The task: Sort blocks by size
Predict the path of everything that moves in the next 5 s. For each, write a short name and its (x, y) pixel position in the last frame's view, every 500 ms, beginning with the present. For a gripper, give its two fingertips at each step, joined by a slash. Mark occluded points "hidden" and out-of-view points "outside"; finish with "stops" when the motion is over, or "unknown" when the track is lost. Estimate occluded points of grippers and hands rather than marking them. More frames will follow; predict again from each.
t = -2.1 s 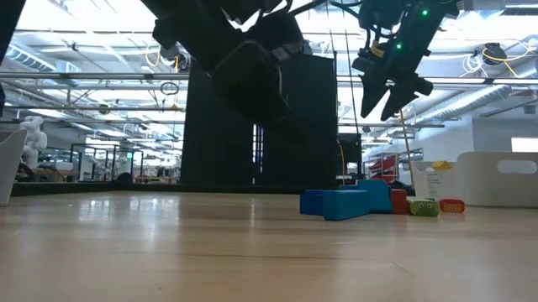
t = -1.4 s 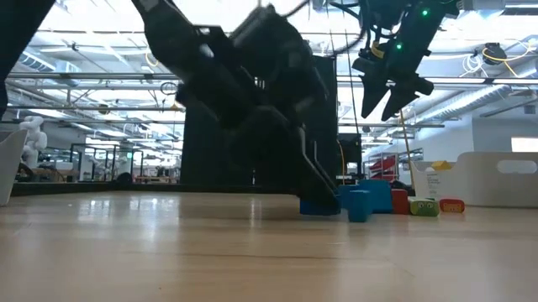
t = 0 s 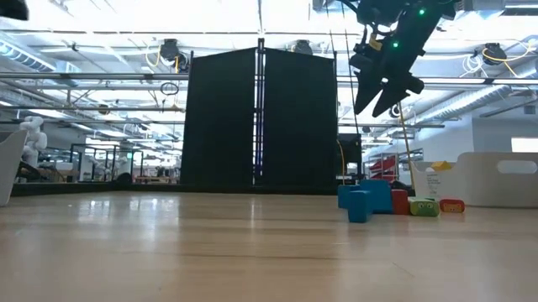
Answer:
robot's left gripper: outside outside (163, 89)/(199, 77) (287, 136)/(329, 109) (335, 153)/(394, 124) (327, 215)/(386, 194) (355, 191)/(363, 188) outside outside outside outside
robot's right gripper: (357, 113)/(374, 116) (357, 113)/(374, 116) (357, 113)/(375, 117) (357, 112)/(374, 116) (356, 112)/(375, 117) (357, 112)/(375, 117) (358, 113)/(375, 117) (323, 80)/(334, 94) outside outside outside

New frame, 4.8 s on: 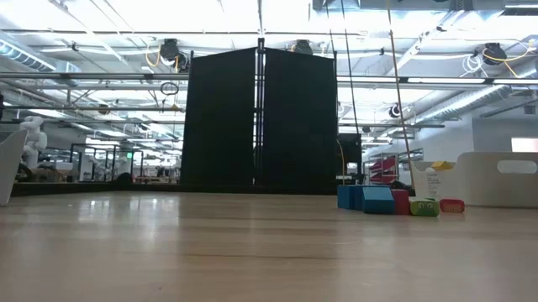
robot's left gripper: outside outside outside outside outside outside outside (285, 3)/outside (280, 10)/outside (313, 68)/(330, 54) (348, 149)/(372, 141)
robot's right gripper: outside outside outside outside outside outside outside (398, 93)/(401, 93) (446, 157)/(457, 157) (399, 132)/(422, 138) (389, 114)/(409, 120)

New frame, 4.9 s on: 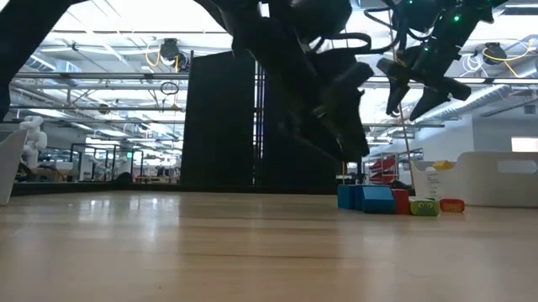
long blue block: (350, 197) (348, 197) (343, 196) (339, 195) (339, 195) (340, 179) (343, 154) hidden hidden hidden hidden
robot's left gripper: (342, 145)/(365, 138) (346, 169)/(371, 169) (324, 173)/(345, 178) (335, 157)/(349, 161) (325, 177)/(335, 184) (328, 187)/(332, 190) (329, 97)/(336, 94) outside outside outside outside
robot's right gripper: (388, 113)/(409, 120) (390, 115)/(410, 120) (389, 114)/(409, 119) (388, 114)/(408, 119) (389, 114)/(407, 118) (388, 114)/(407, 118) (363, 94)/(379, 103) outside outside outside outside

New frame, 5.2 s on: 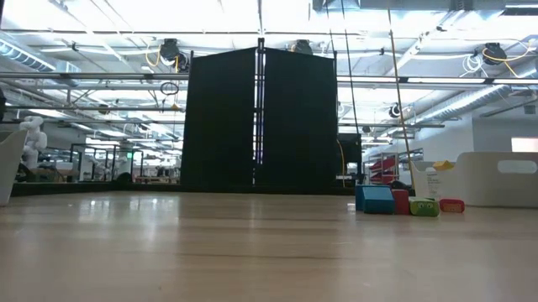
long blue block: hidden hidden hidden (422, 91) (460, 140) hidden hidden hidden hidden hidden hidden
small blue block: (370, 198) (370, 198) (370, 198) (370, 198) (370, 198) (370, 198) (370, 198) (370, 198) (367, 197) (272, 92) (72, 62)
robot's left gripper: outside outside outside (284, 13)/outside (291, 24)/(310, 8) (319, 57)/(337, 37) (376, 128)/(398, 117) (363, 185)/(386, 184) (360, 191)/(365, 192) (270, 91)/(274, 88) (70, 52)/(68, 47)
robot's right gripper: outside outside outside (393, 68)/(400, 70) (449, 144)/(459, 144) (436, 150)/(471, 148) (434, 150)/(466, 147) (434, 150)/(464, 147) (434, 150)/(463, 146) (428, 148)/(456, 146) (415, 144)/(442, 145)

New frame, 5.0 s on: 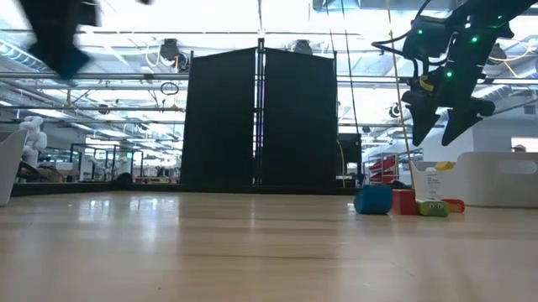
robot's left gripper: (70, 52)/(68, 47) outside outside (118, 98)/(153, 75) (304, 126)/(325, 99) (345, 131)/(363, 114) (365, 153)/(385, 135) (363, 176)/(382, 165) (362, 175)/(382, 164) (378, 187)/(402, 177) (370, 197)/(391, 194)
robot's right gripper: (415, 144)/(442, 145) (411, 142)/(438, 143) (408, 141)/(434, 142) stops

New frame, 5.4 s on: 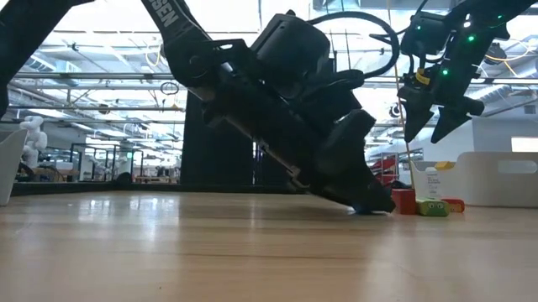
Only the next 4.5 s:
blue half-round block: (372, 200) (246, 137) hidden hidden hidden hidden hidden hidden hidden hidden
robot's left gripper: (370, 197)/(385, 194) (280, 129)/(290, 123) (27, 64)/(35, 58) outside outside (206, 81)/(242, 59) (328, 139)/(365, 113) (369, 176)/(417, 160) (399, 197)/(431, 186) (387, 194)/(401, 190)
robot's right gripper: (407, 141)/(431, 142) (407, 141)/(431, 142) (399, 136)/(424, 139) (393, 133)/(416, 141) (388, 128)/(410, 141) (392, 127)/(413, 143) stops

